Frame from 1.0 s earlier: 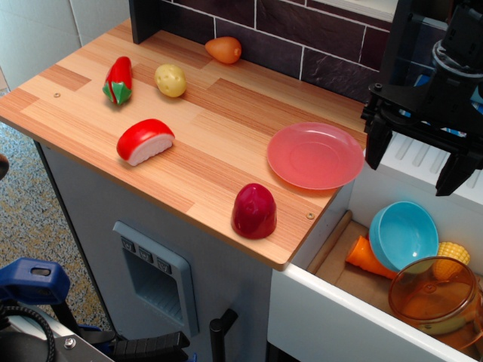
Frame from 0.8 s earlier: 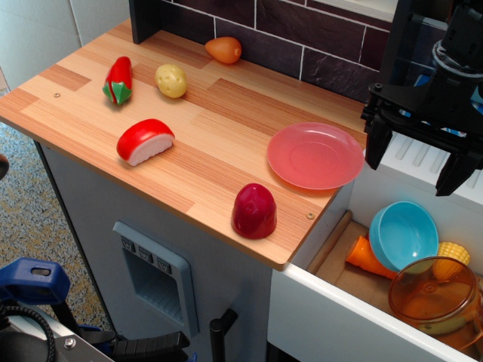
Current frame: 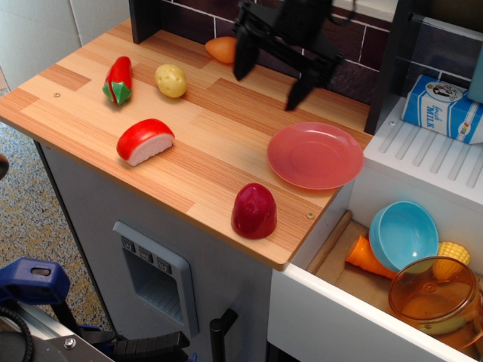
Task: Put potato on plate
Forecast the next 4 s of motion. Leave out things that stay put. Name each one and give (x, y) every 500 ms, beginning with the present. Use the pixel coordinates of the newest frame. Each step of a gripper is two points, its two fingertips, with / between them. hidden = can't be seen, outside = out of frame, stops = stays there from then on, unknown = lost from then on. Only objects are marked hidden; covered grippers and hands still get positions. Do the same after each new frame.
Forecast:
yellow potato: (171, 81) (171, 81) (171, 81) (159, 79) (156, 84) (156, 89) (156, 94) (213, 72) (318, 118)
black robot gripper: (239, 79)/(289, 109) (159, 46)/(202, 66) (132, 43)/(171, 63) (138, 62)/(176, 80) (138, 78)/(177, 95) (146, 81)/(175, 94) (151, 84)/(177, 97) (207, 63)/(236, 78) (309, 106)/(344, 126)

